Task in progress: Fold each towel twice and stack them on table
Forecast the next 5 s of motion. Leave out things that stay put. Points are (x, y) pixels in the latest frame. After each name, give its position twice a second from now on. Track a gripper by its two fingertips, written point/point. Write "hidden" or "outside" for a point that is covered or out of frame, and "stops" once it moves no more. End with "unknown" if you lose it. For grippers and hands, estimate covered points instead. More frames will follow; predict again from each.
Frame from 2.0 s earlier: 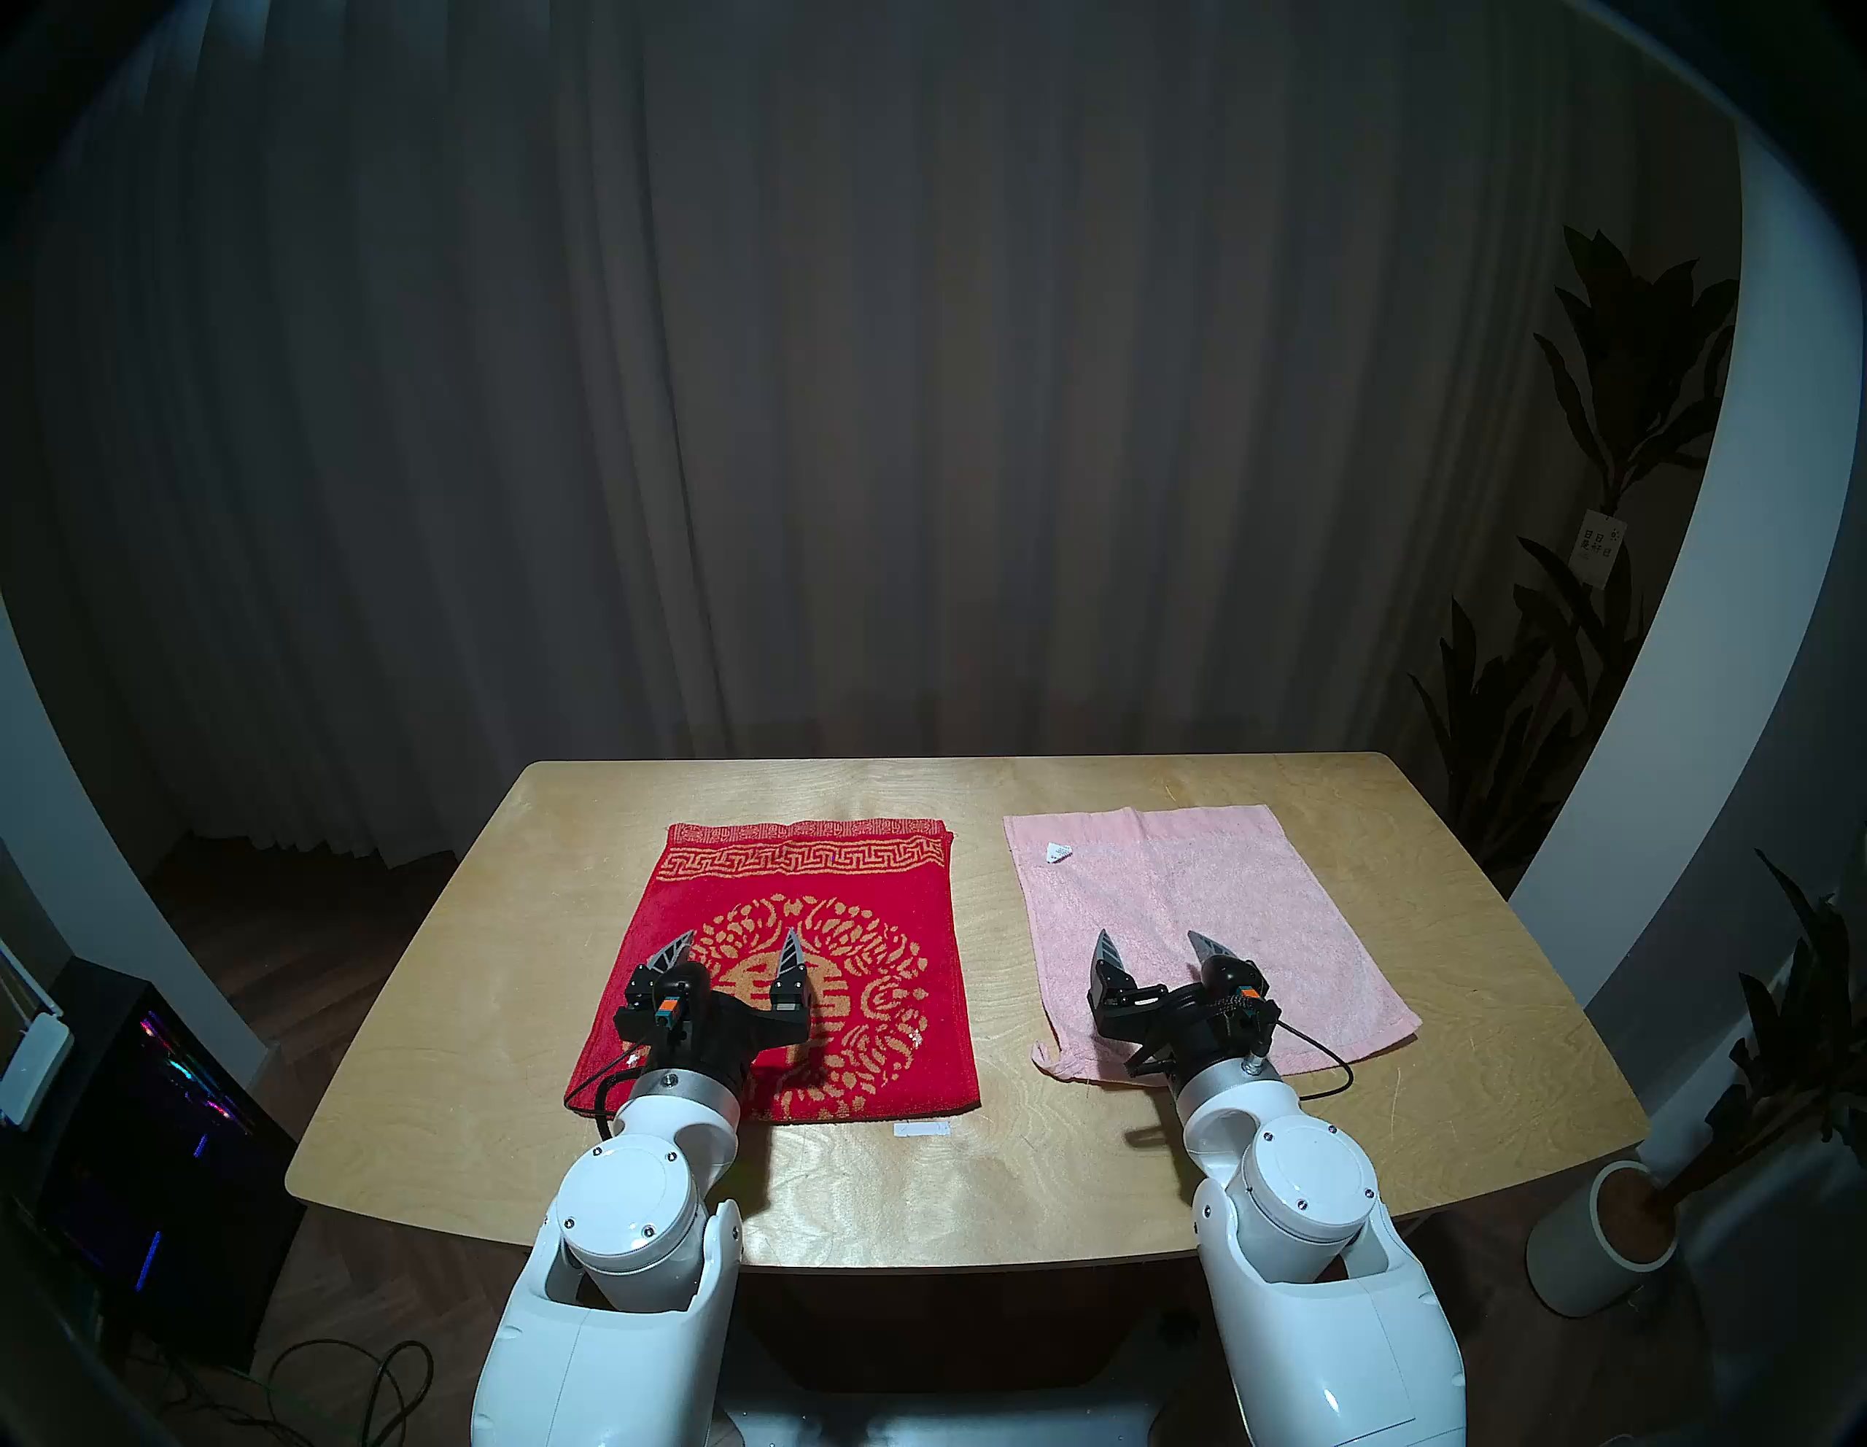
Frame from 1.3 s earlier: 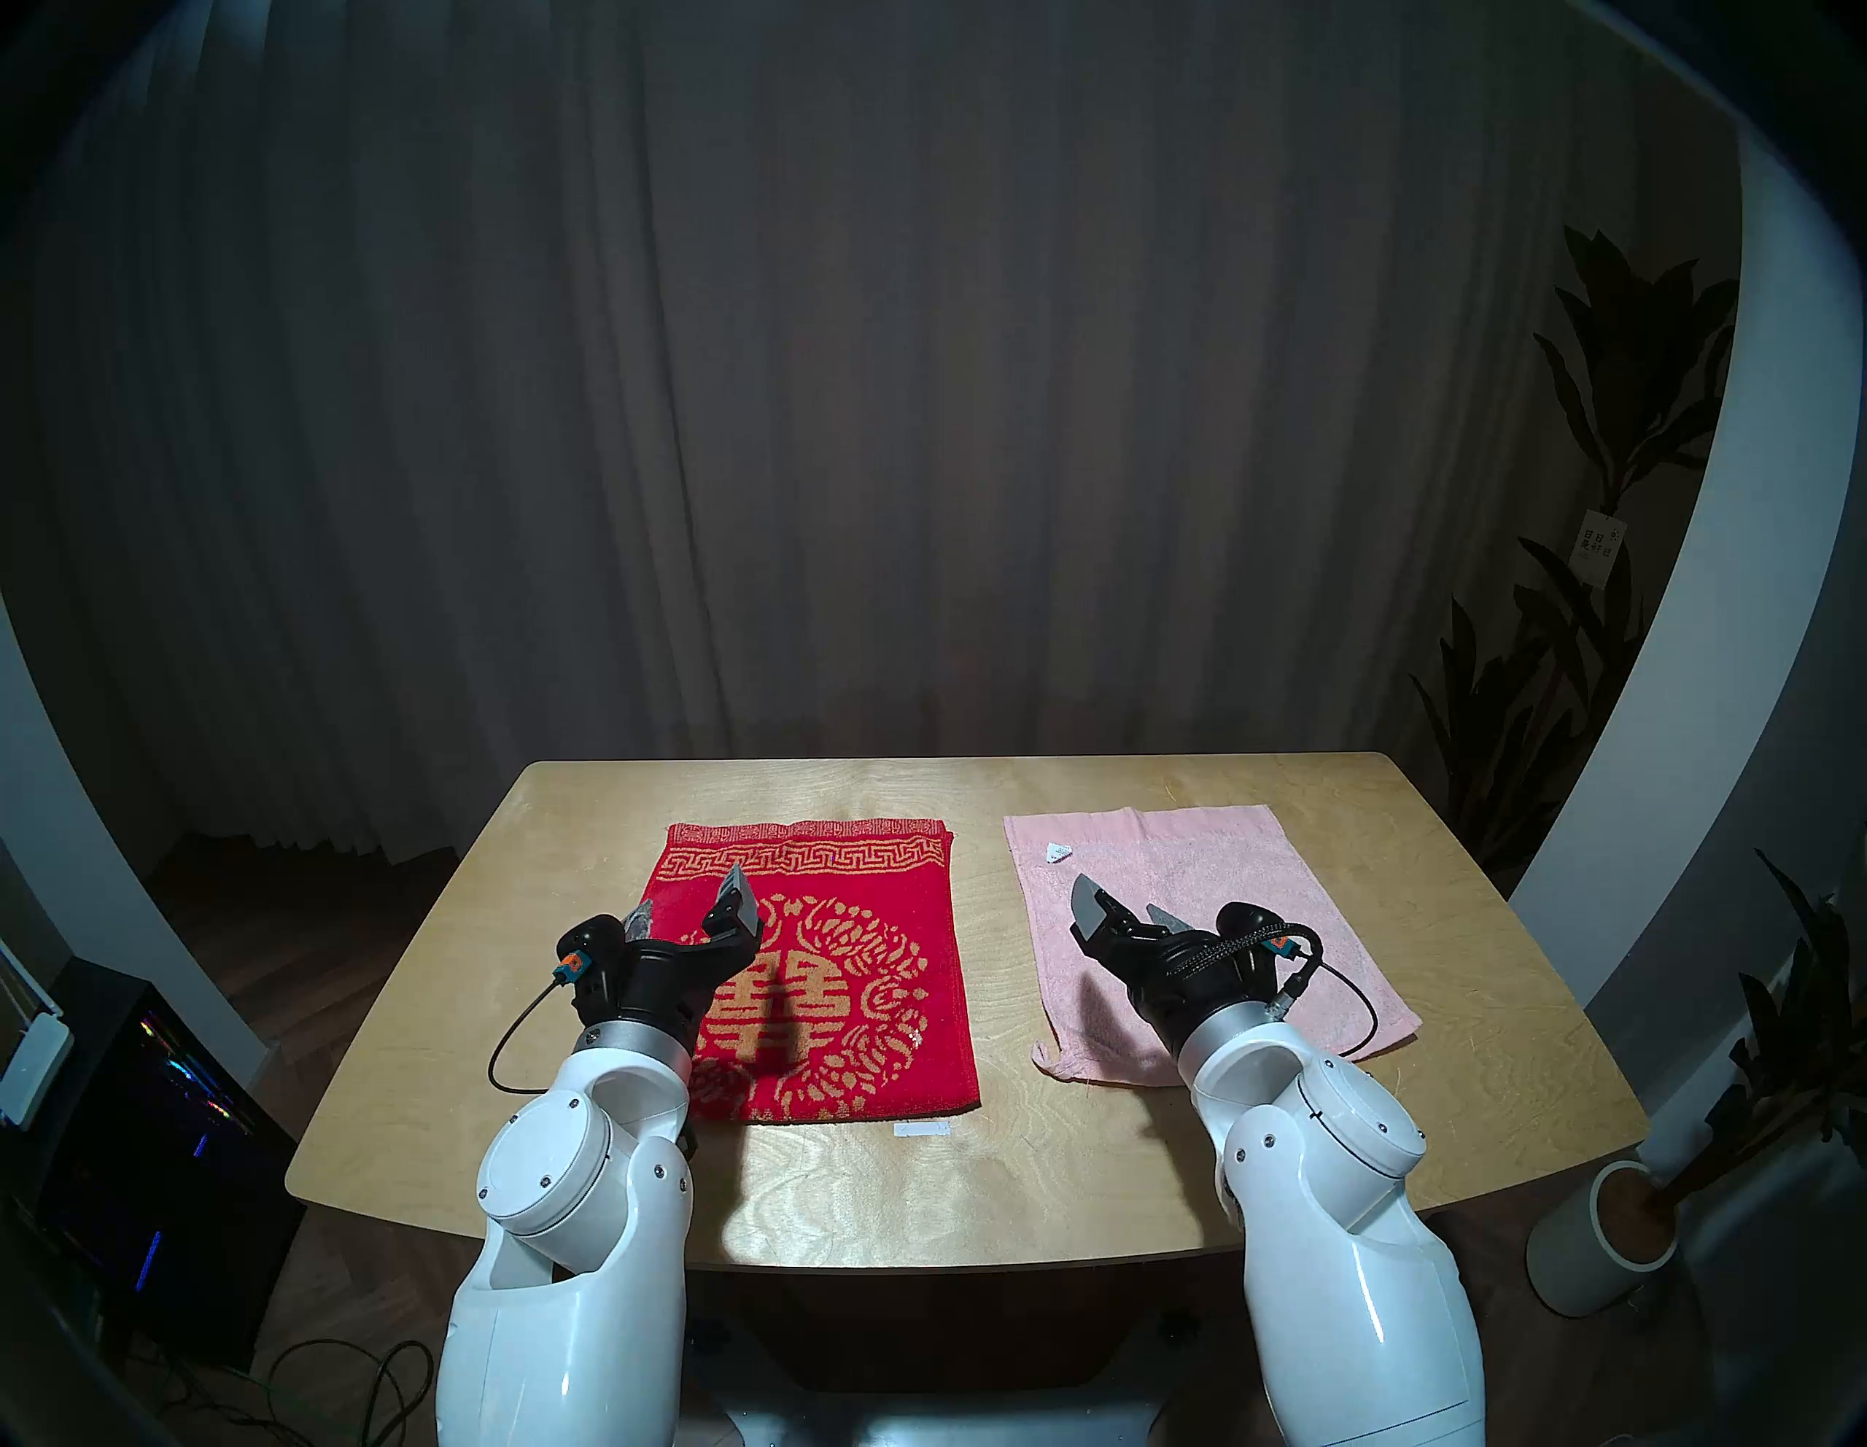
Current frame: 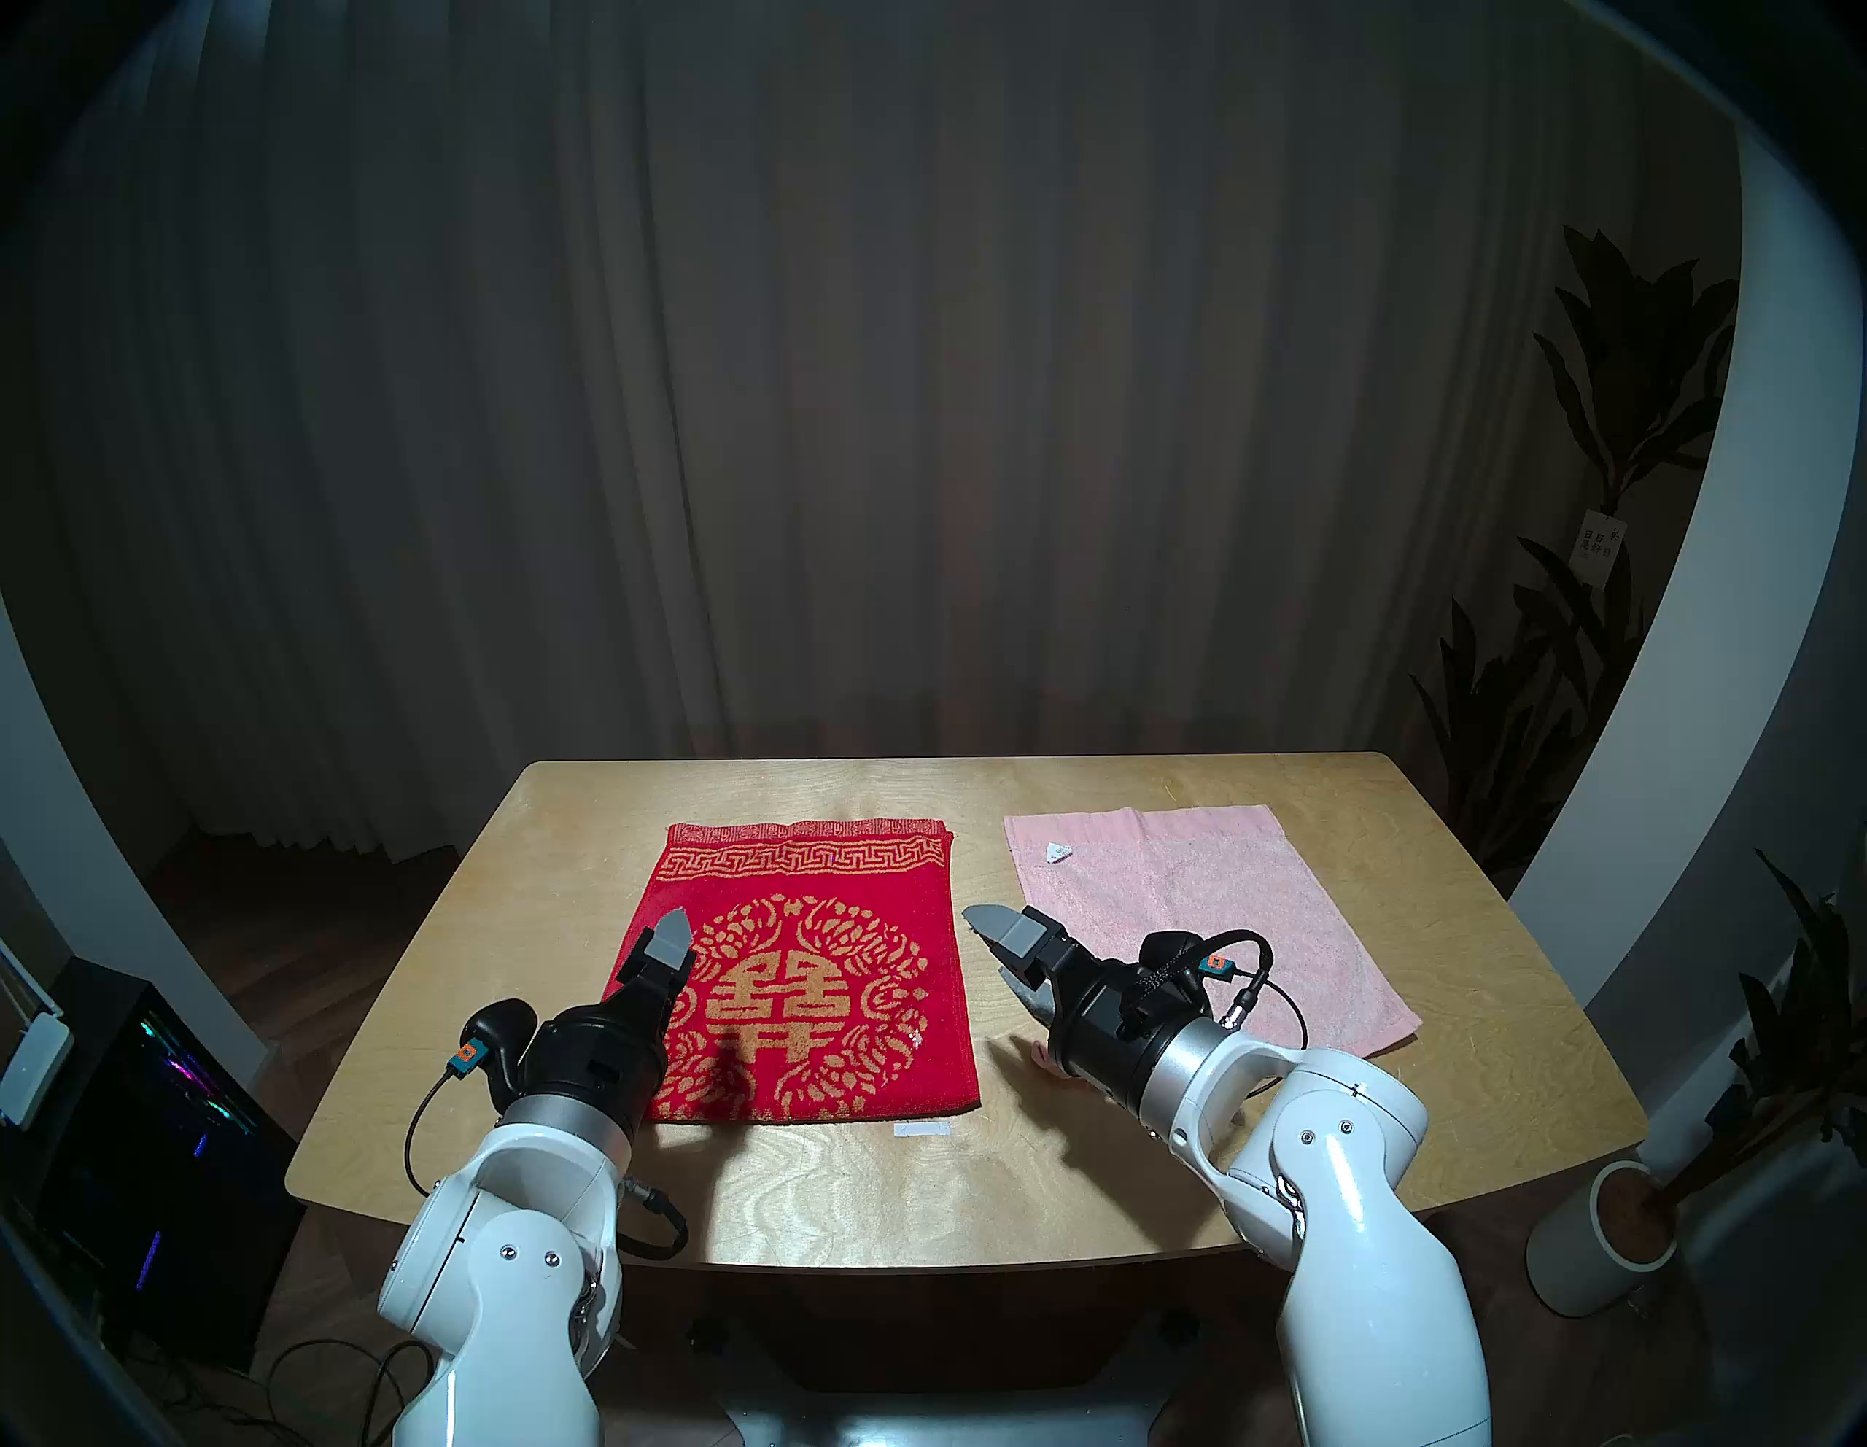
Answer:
robot's left gripper: (636, 983)/(681, 918) (661, 1026)/(680, 948) (660, 1059)/(670, 976) (645, 1104)/(653, 1018) (627, 1120)/(639, 1033) (633, 1133)/(648, 1049) (627, 1133)/(644, 1051) (638, 1116)/(658, 1040) (640, 1113)/(662, 1044) (658, 1089)/(659, 1086) (677, 1087)/(678, 1085)
robot's right gripper: (999, 969)/(965, 914) (1015, 1012)/(991, 944) (1001, 1025)/(997, 941) (997, 1072)/(1006, 976) (946, 1123)/(962, 1020) (933, 1142)/(949, 1043) (911, 1123)/(923, 1030) (902, 1094)/(913, 1010) (903, 1088)/(913, 1015) (915, 1069)/(915, 1066) (950, 1077)/(950, 1074)

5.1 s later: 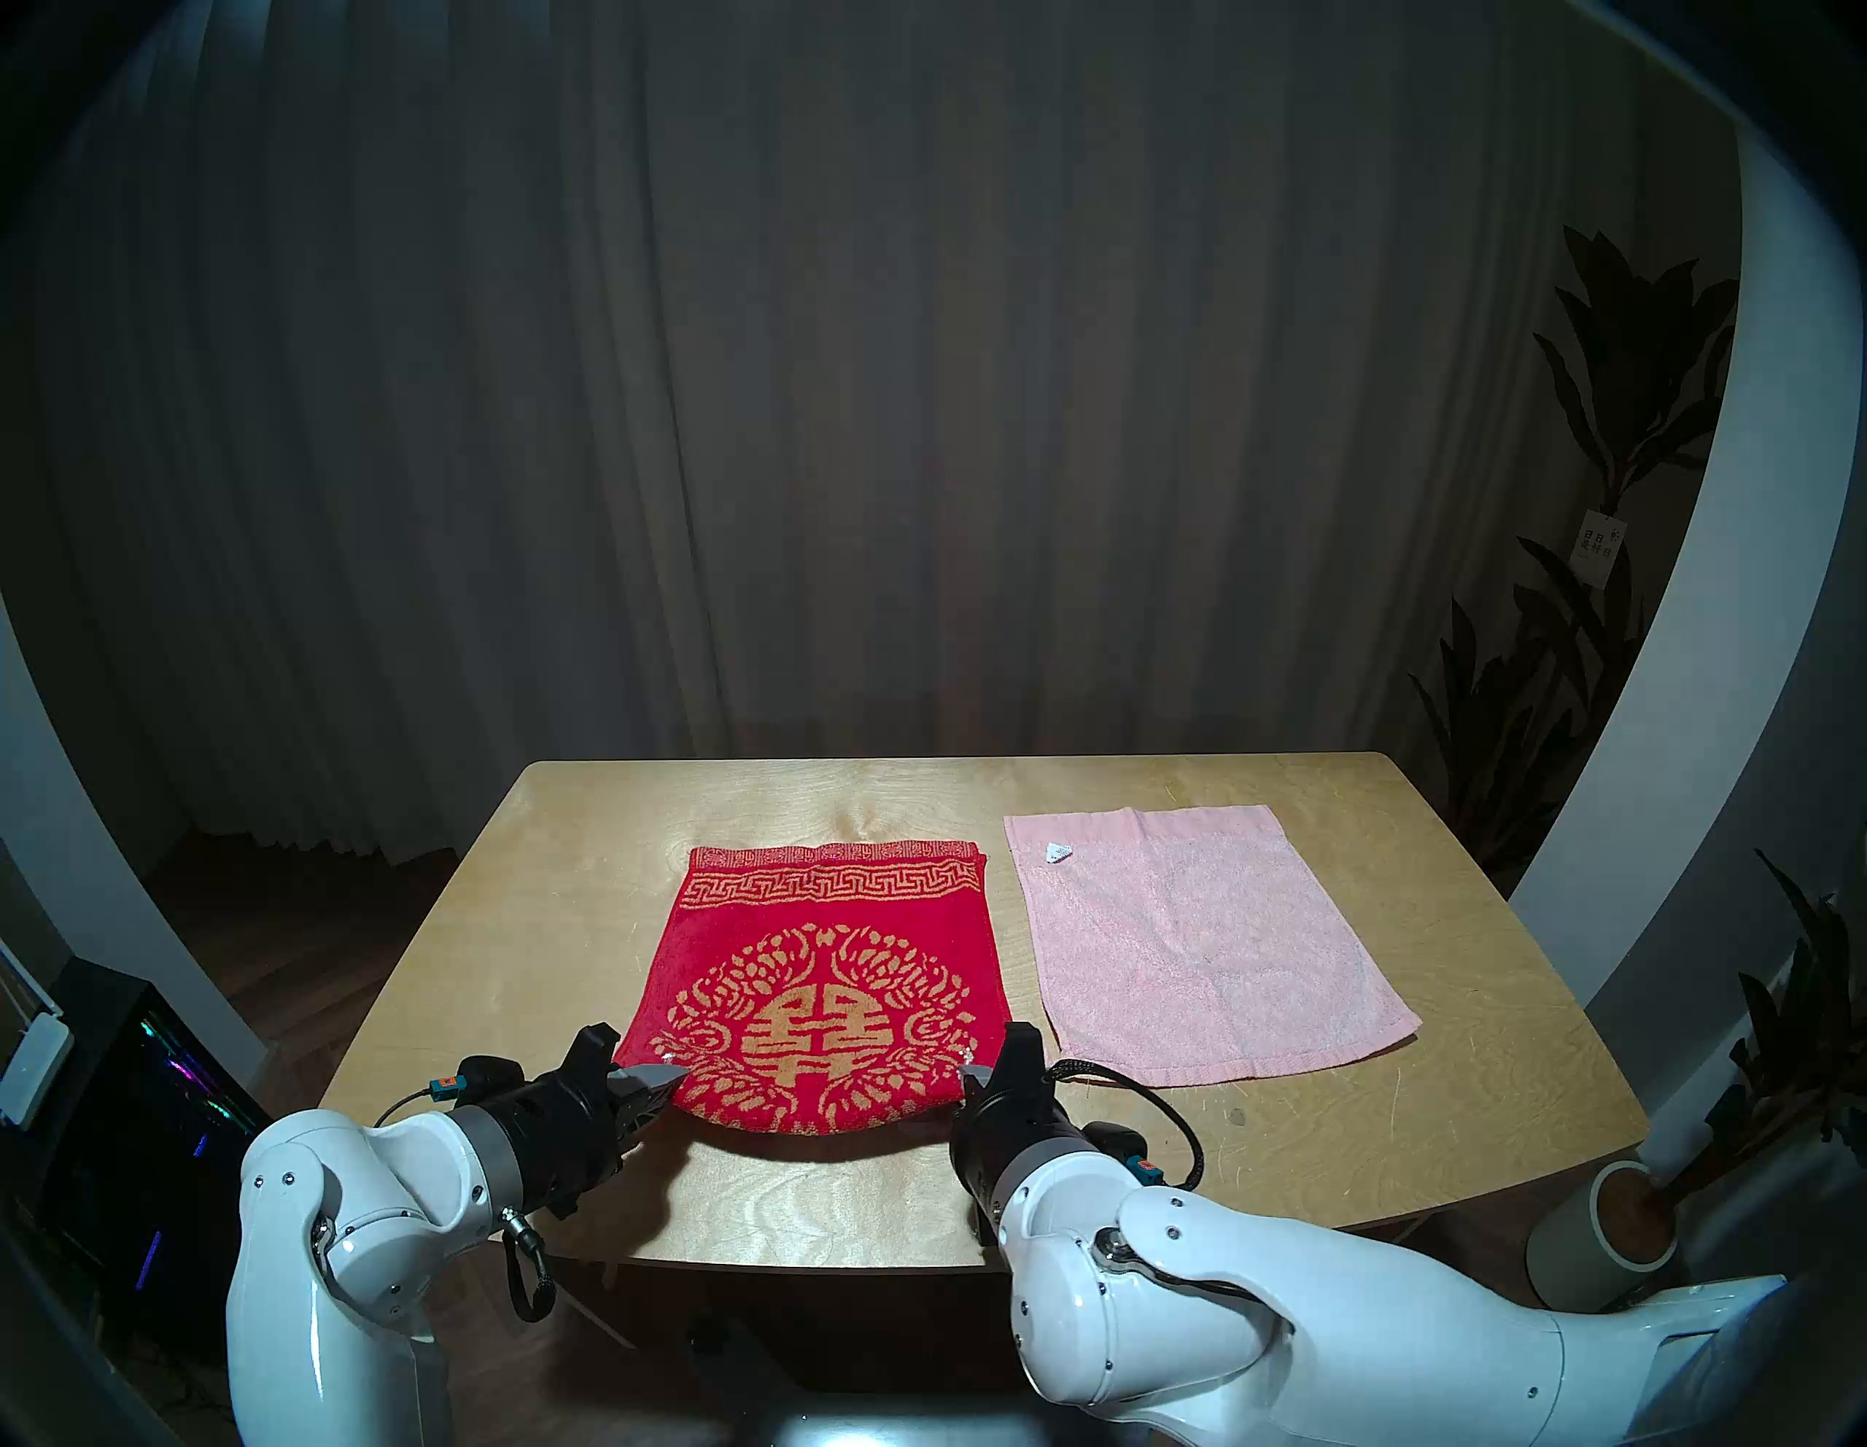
red towel with gold pattern: (823, 986) (848, 963) (850, 939) (847, 931) (849, 920) (849, 911) (852, 904) stops
robot's left gripper: (685, 1080)/(685, 1078) (717, 1033)/(718, 1031) (715, 961)/(715, 958) (743, 904)/(743, 902) (753, 897)/(754, 895) (734, 869)/(735, 867) (753, 875)/(753, 873) (741, 861)/(742, 858) (723, 869)/(753, 800) (716, 822)/(742, 750) (752, 865)/(778, 793)
robot's right gripper: (959, 1073)/(960, 1070) (1004, 1034)/(1005, 1031) (996, 986)/(997, 982) (999, 926)/(1000, 923) (995, 886)/(996, 883) (970, 848)/(970, 846) (970, 837)/(970, 834) (957, 834)/(956, 812) (942, 841)/(942, 772) (919, 801)/(925, 728) (932, 775)/(940, 700)

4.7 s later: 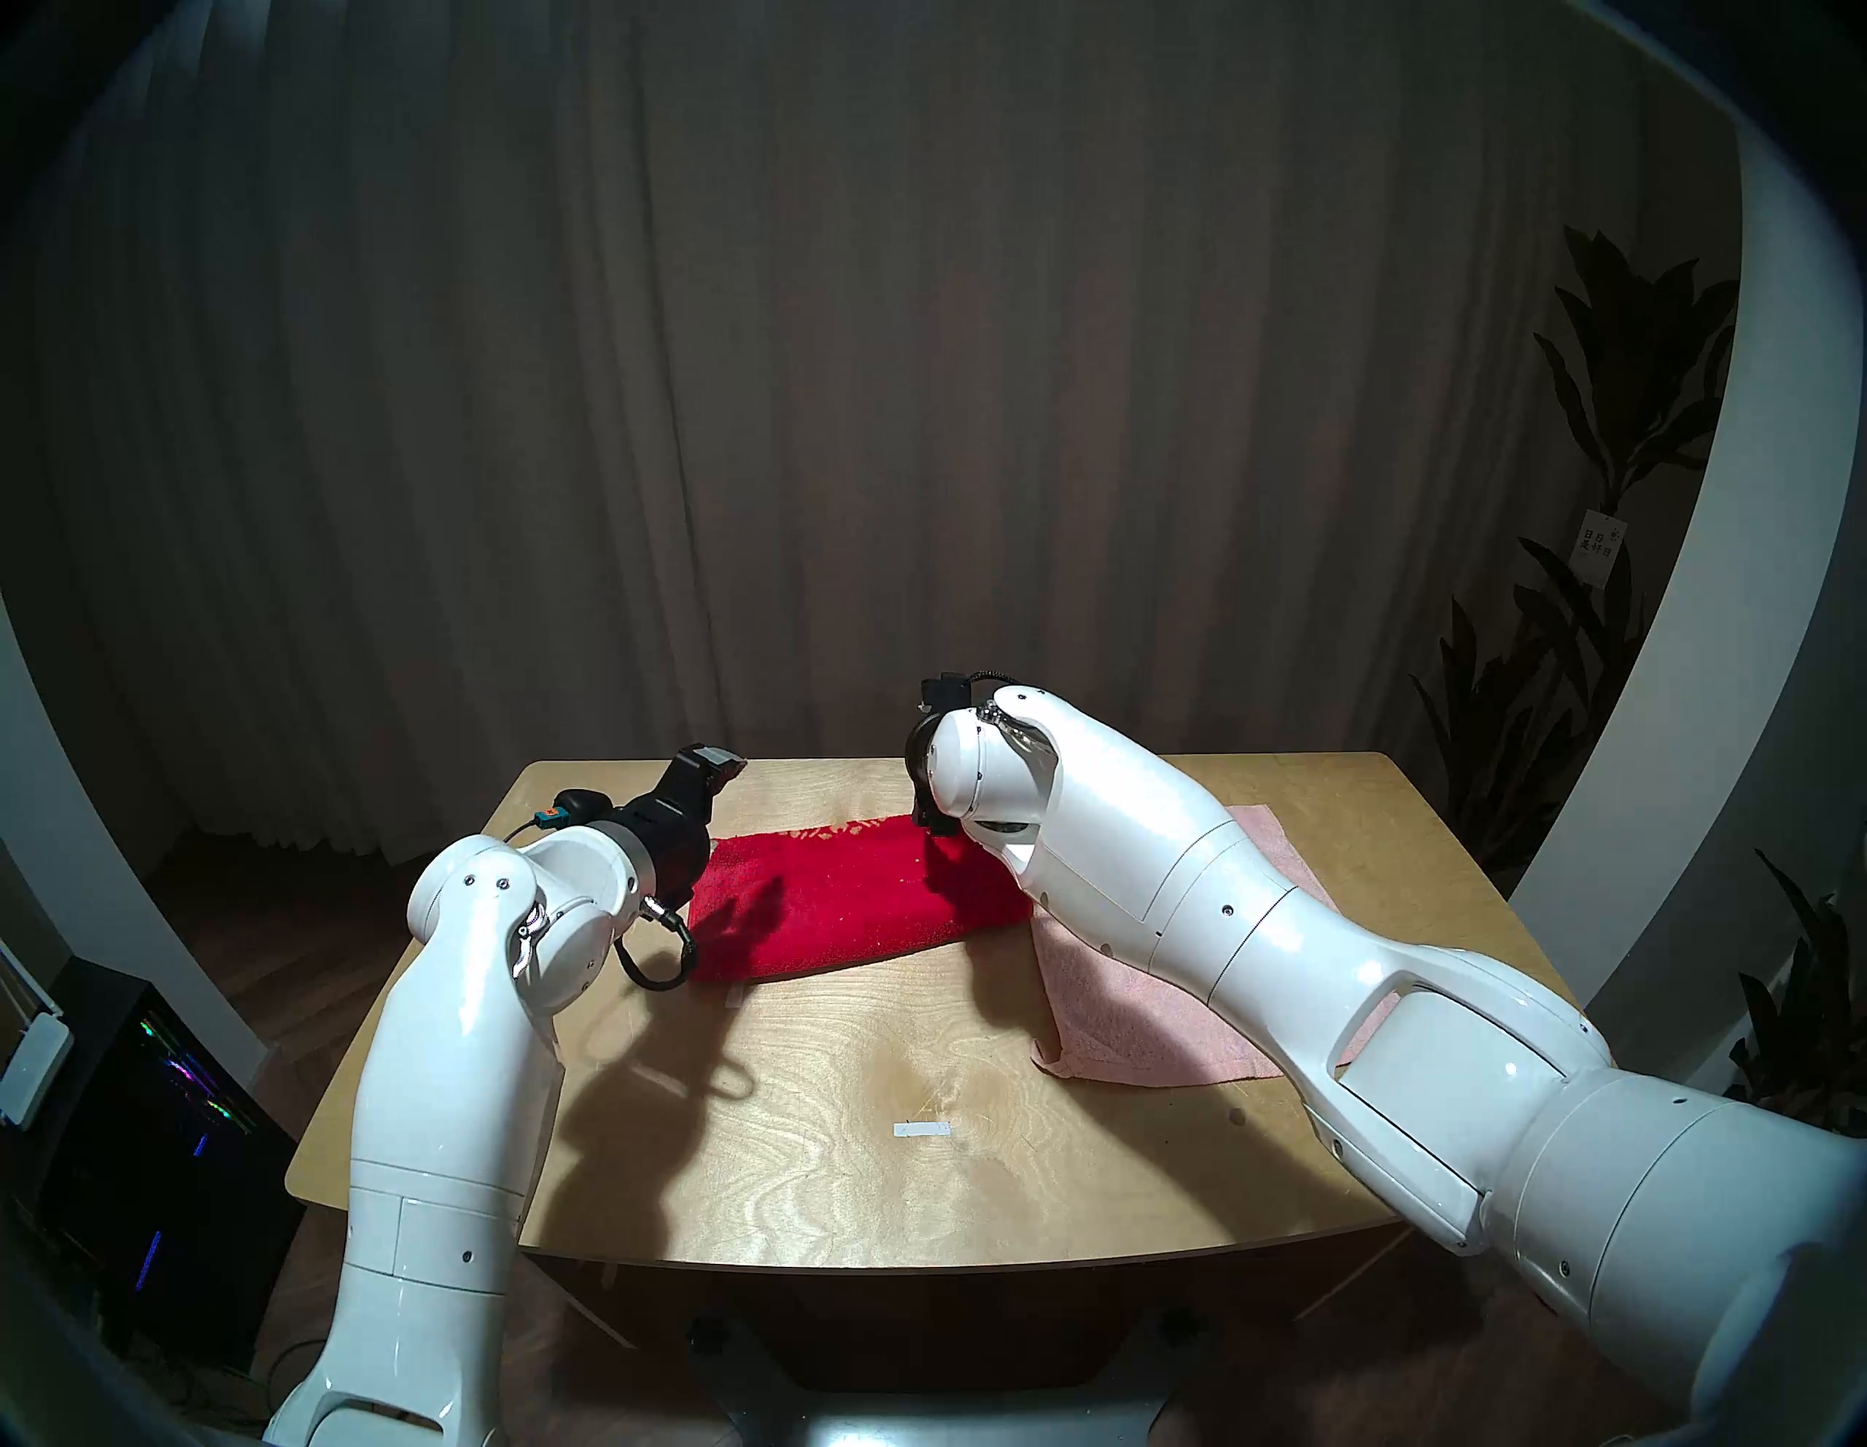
red towel with gold pattern: (858, 893) (858, 893) (858, 893) (858, 893) (858, 893) (858, 893) (858, 893) (858, 893) (830, 903) (795, 915) (767, 924)
robot's left gripper: (719, 839)/(744, 768) (771, 888)/(798, 815) (789, 949)/(815, 872) (769, 994)/(792, 913) (718, 1000)/(743, 920) (704, 998)/(720, 915) (740, 1001)/(750, 920) (742, 983)/(751, 904) (731, 968)/(738, 919) (687, 965)/(688, 963) (641, 989)/(642, 986)
robot's right gripper: (914, 782)/(921, 708) (957, 789)/(966, 714) (1027, 833)/(1035, 758) (1048, 819)/(1055, 738) (1032, 835)/(1043, 747) (1049, 852)/(1069, 763) (1053, 839)/(1079, 752) (1071, 821)/(1096, 737) (1094, 804)/(1122, 720) (1080, 814)/(1110, 730) (1038, 837)/(1068, 752)

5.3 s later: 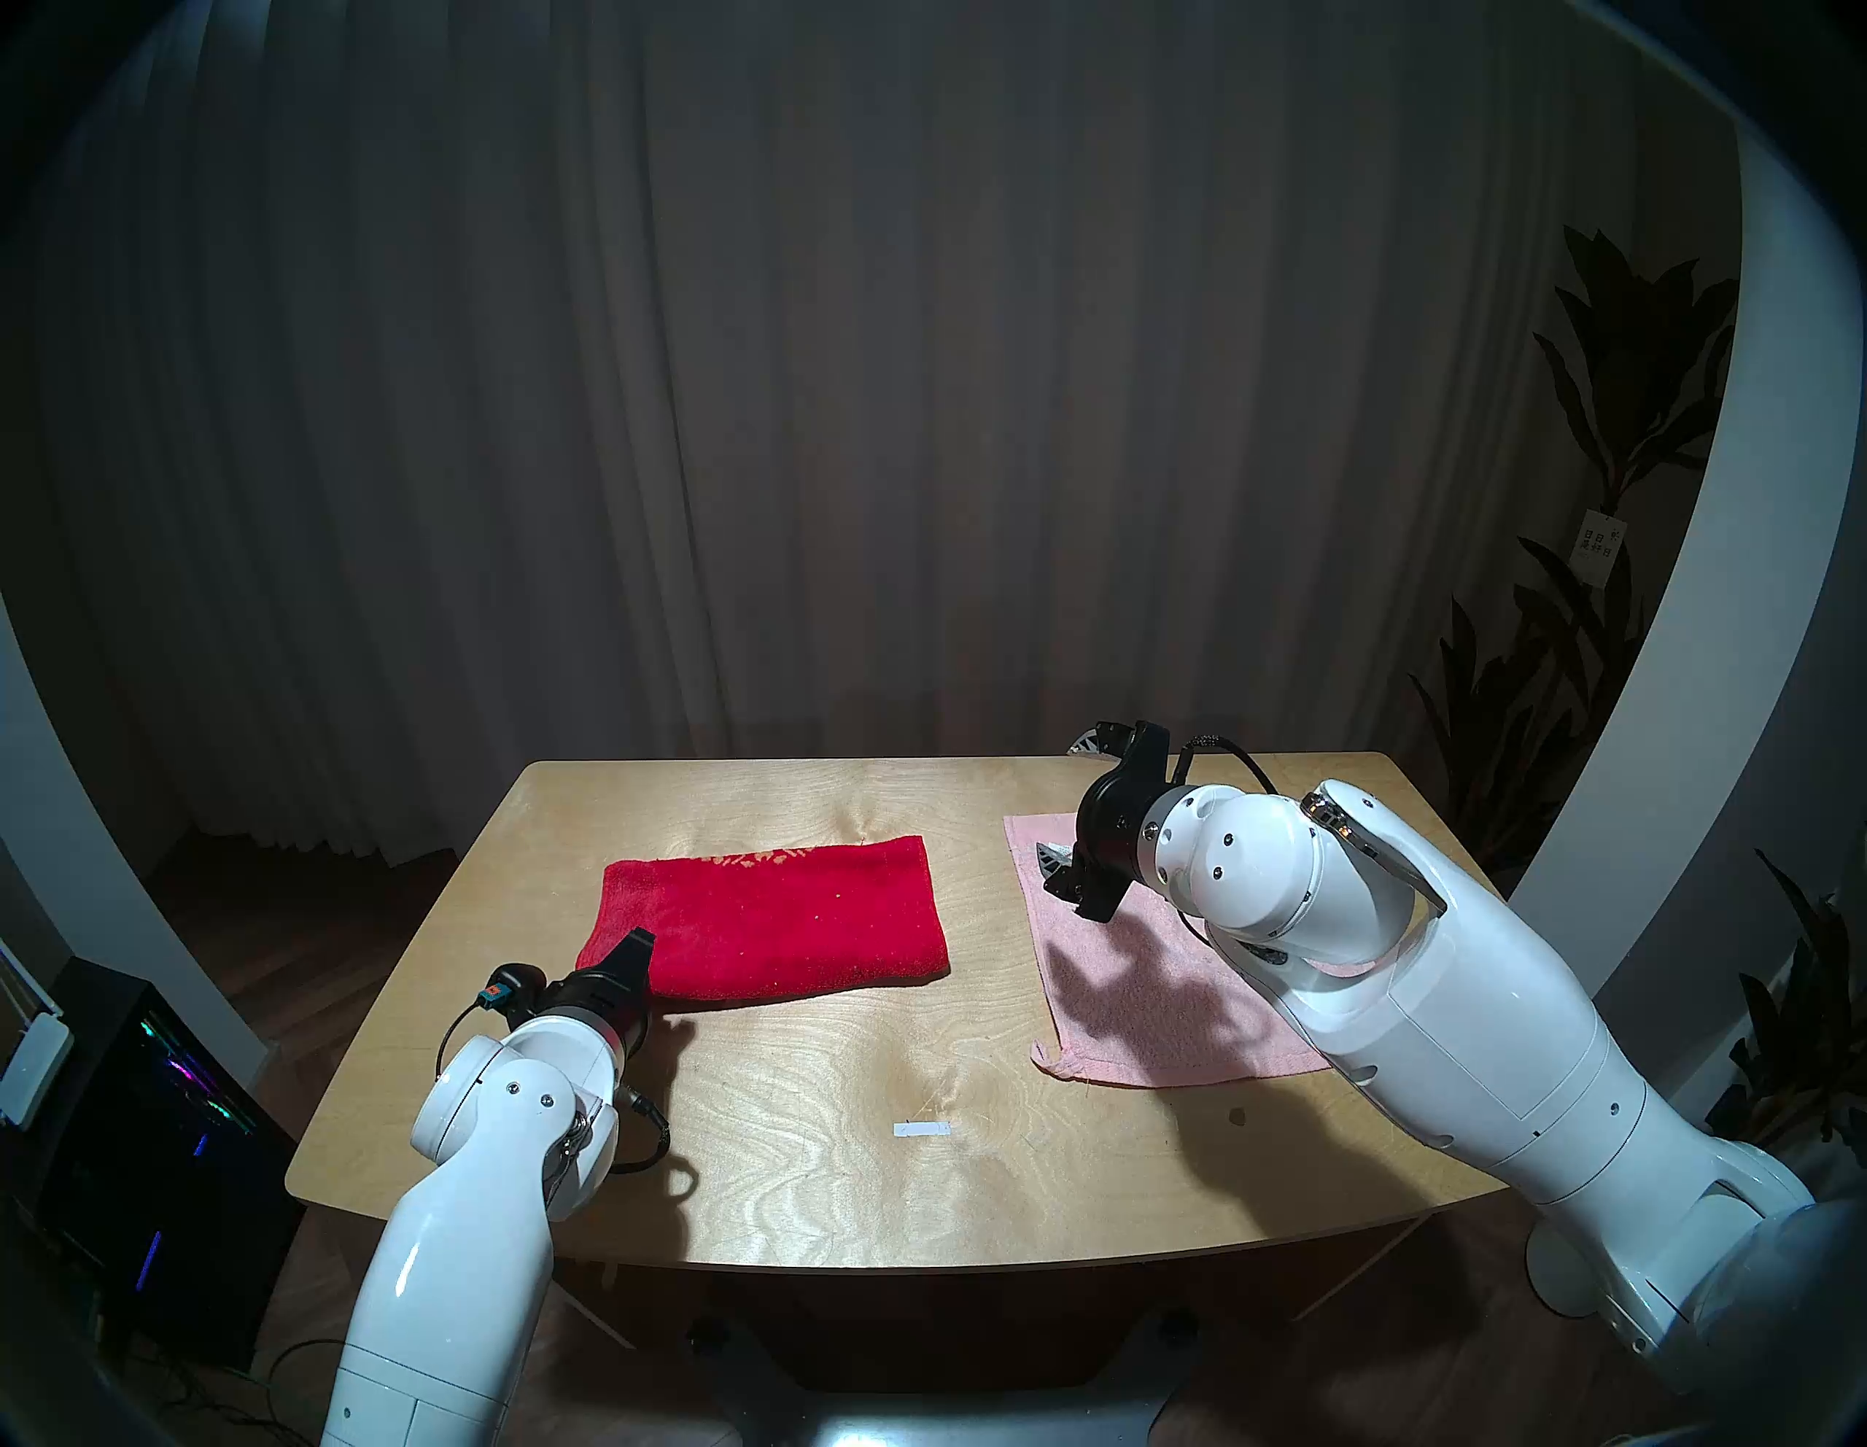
red towel with gold pattern: (767, 922) (776, 916) (799, 901) (827, 899) (855, 896) (857, 906) stops
robot's left gripper: (638, 969)/(639, 967) (649, 916)/(651, 914) (705, 869)/(707, 868) (779, 854)/(781, 854) (861, 901)/(864, 902) (845, 906)/(914, 918) (894, 912)/(977, 920) (897, 932)/(973, 927) (924, 961)/(993, 943) (886, 930)/(942, 890) (947, 960)/(974, 893)
robot's right gripper: (1038, 838)/(1069, 753) (1050, 849)/(1075, 760) (1106, 831)/(1104, 746) (1133, 809)/(1122, 730) (1145, 793)/(1136, 715) (1159, 795)/(1153, 716) (1168, 784)/(1163, 705) (1173, 773)/(1168, 693) (1177, 765)/(1171, 684) (1176, 812)/(1177, 727) (1215, 850)/(1224, 760)

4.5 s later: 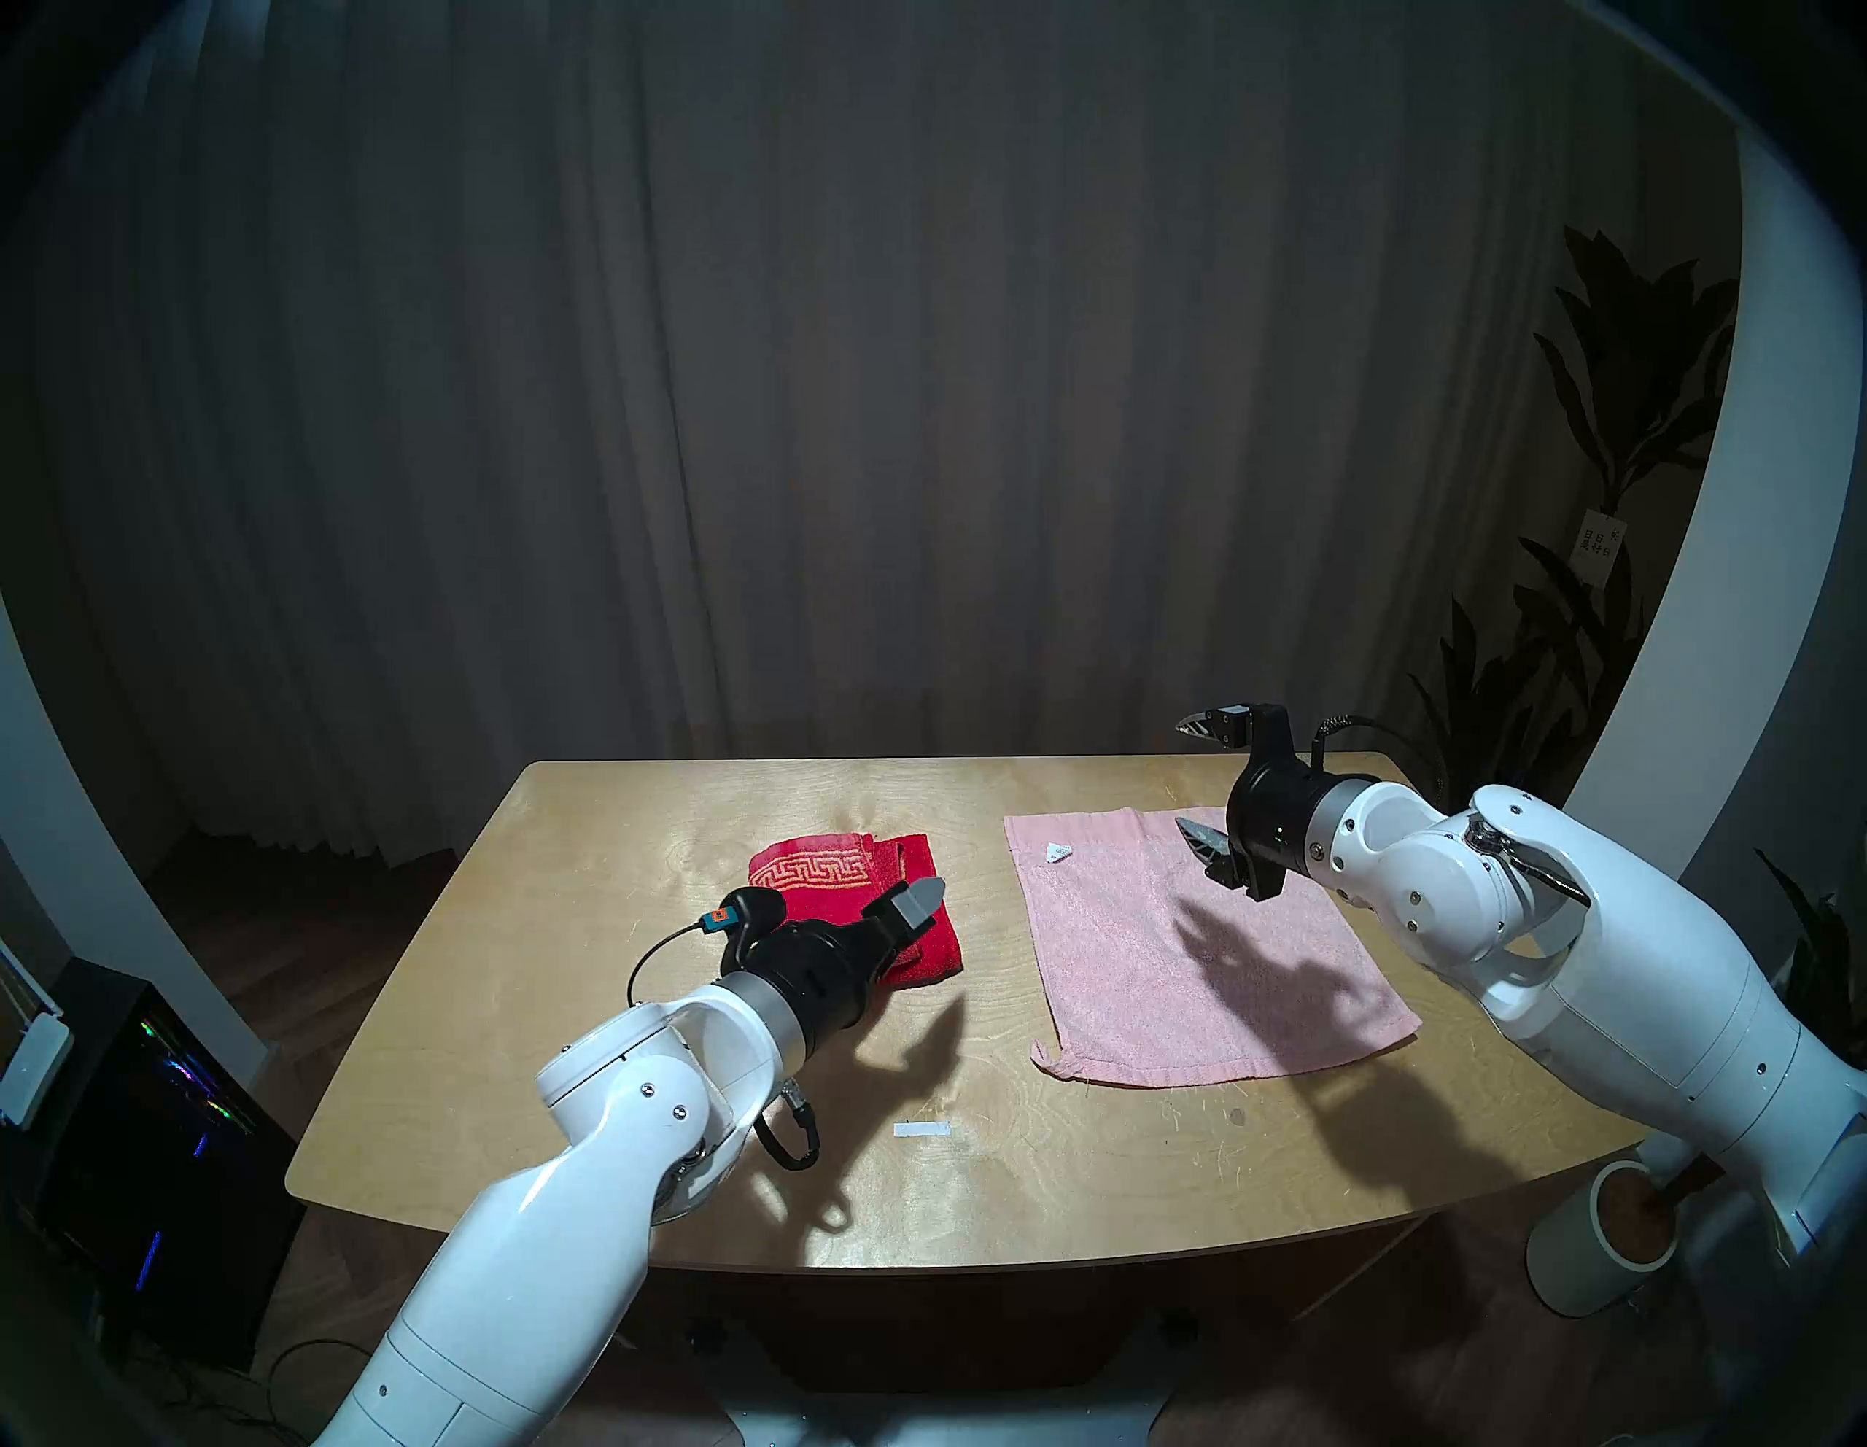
robot's left gripper: (886, 930)/(942, 890) (947, 960)/(974, 893) (1020, 987)/(1050, 912) (1053, 1011)/(1093, 933) (1071, 1031)/(1103, 942) (1098, 1071)/(1131, 983) (1113, 1088)/(1142, 999) (1123, 1088)/(1151, 1003) (1131, 1075)/(1161, 994) (1128, 1070)/(1159, 991) (1118, 1062)/(1148, 988)
robot's right gripper: (1176, 812)/(1177, 727) (1215, 850)/(1224, 760) (1287, 898)/(1296, 811) (1306, 918)/(1316, 832) (1312, 928)/(1327, 843) (1311, 960)/(1328, 874) (1328, 977)/(1349, 891) (1362, 1026)/(1384, 938) (1371, 1085)/(1390, 1001) (1356, 1052)/(1373, 971) (1338, 1044)/(1350, 966)

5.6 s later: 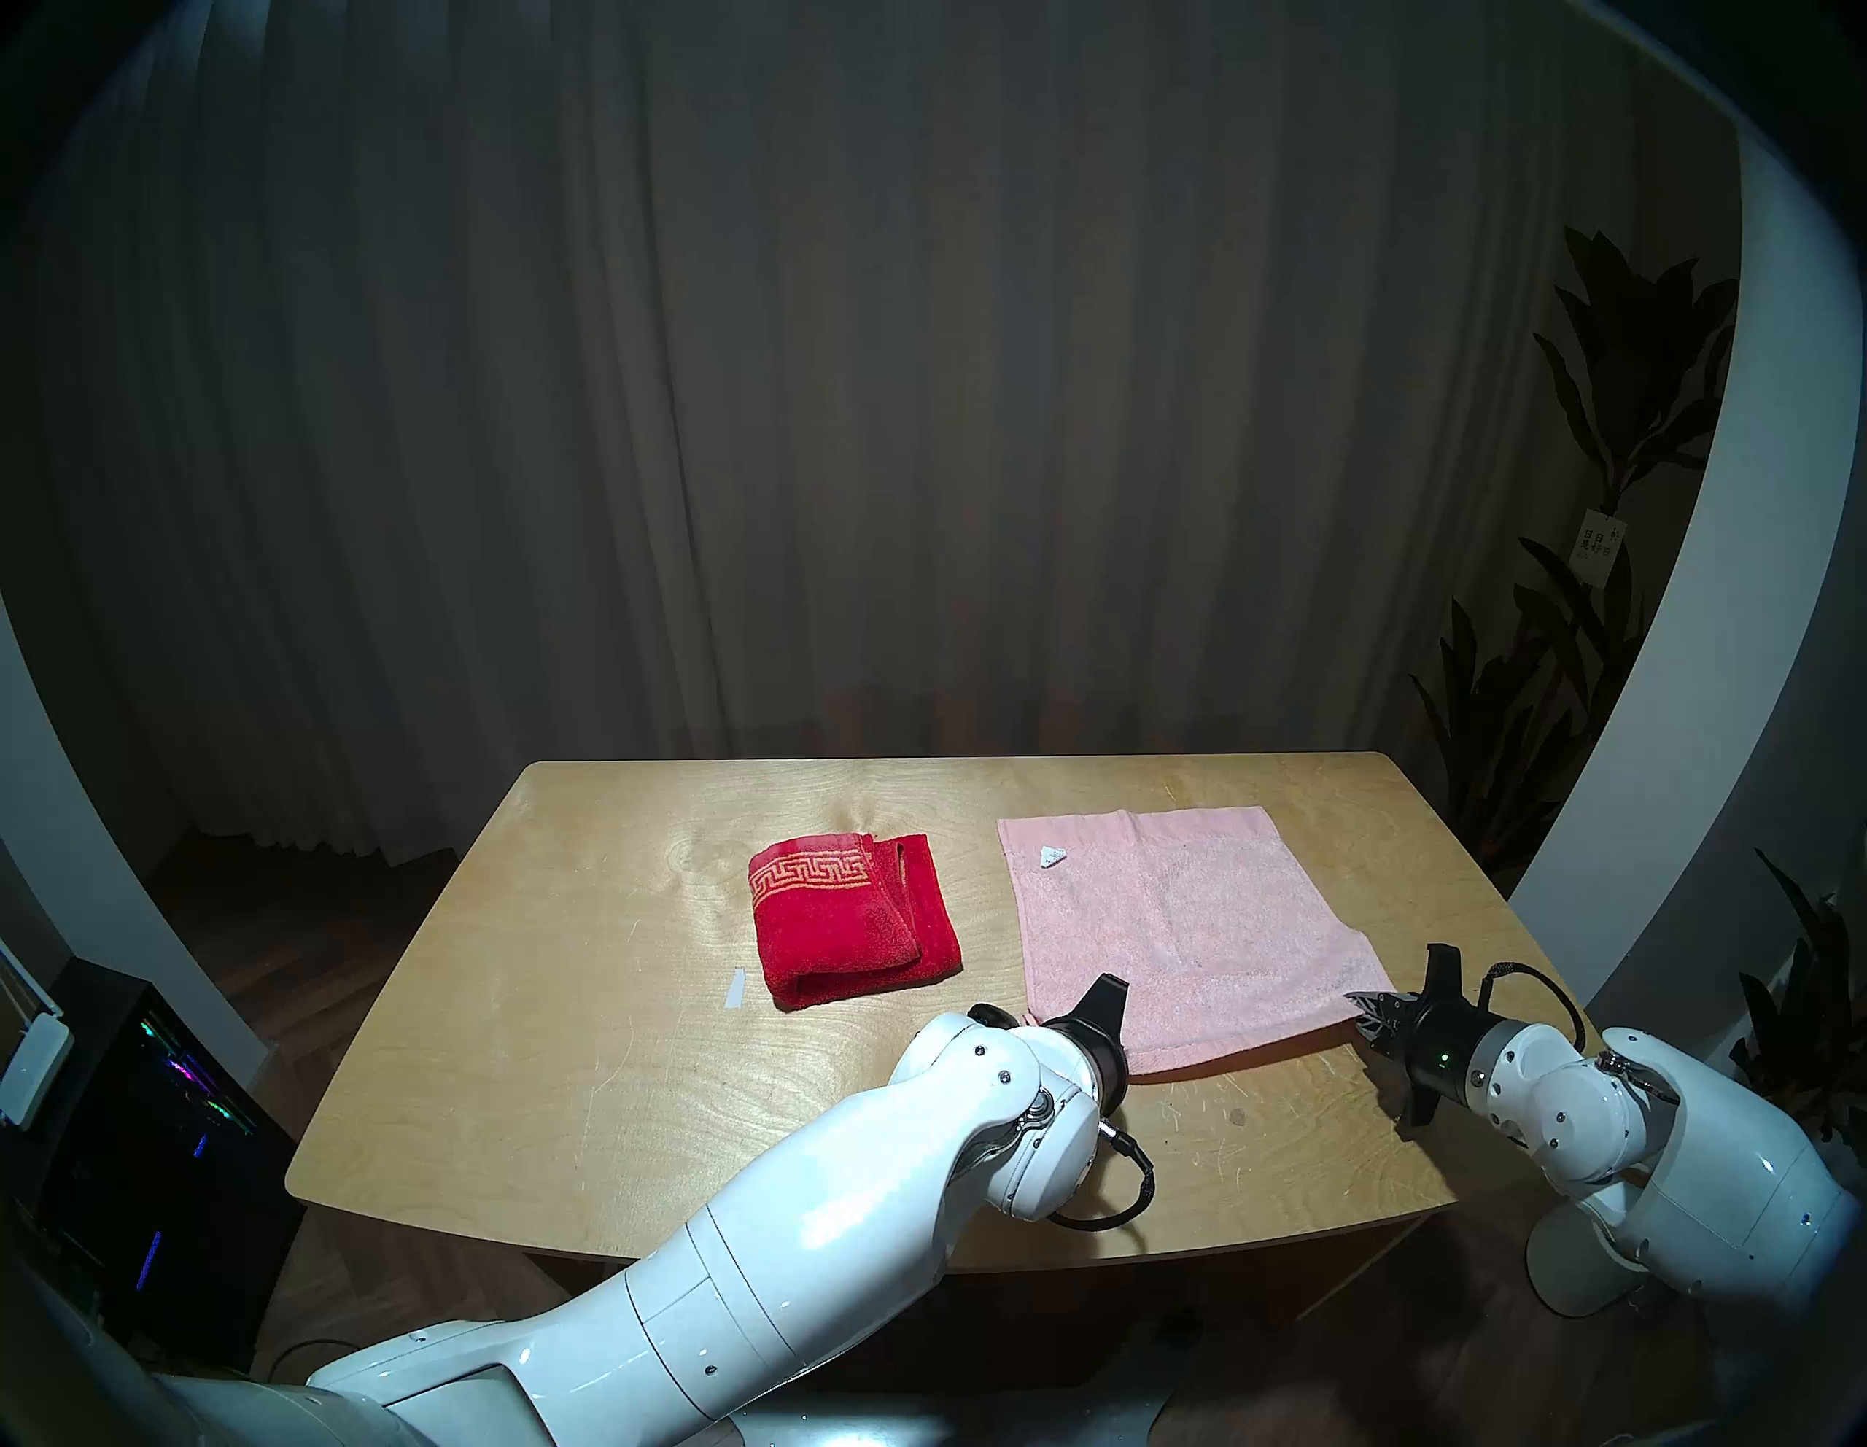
pink towel: (1176, 942) (1159, 956) (1162, 966) (1171, 986) (1187, 990) (1193, 989) (1193, 980) (1193, 968) (1193, 957) stops
robot's left gripper: (1111, 1055)/(1111, 1052) (1099, 1084)/(1100, 1082) (1082, 1075)/(1084, 1072) (1106, 1104)/(1108, 1101) (1081, 1080)/(1083, 1078) (1089, 1026)/(1091, 1024) (1096, 972)/(1098, 970) (1085, 917)/(1087, 915) (1066, 904)/(1068, 901) stops
robot's right gripper: (1341, 998)/(1341, 996) (1342, 981)/(1343, 978) (1348, 999)/(1348, 996) (1387, 1002)/(1388, 998) (1415, 1031)/(1415, 1028) (1392, 1044)/(1392, 1040) (1386, 981)/(1386, 978) (1368, 954)/(1367, 951) (1350, 917)/(1349, 914) (1342, 931)/(1342, 927) (1337, 901)/(1337, 898)

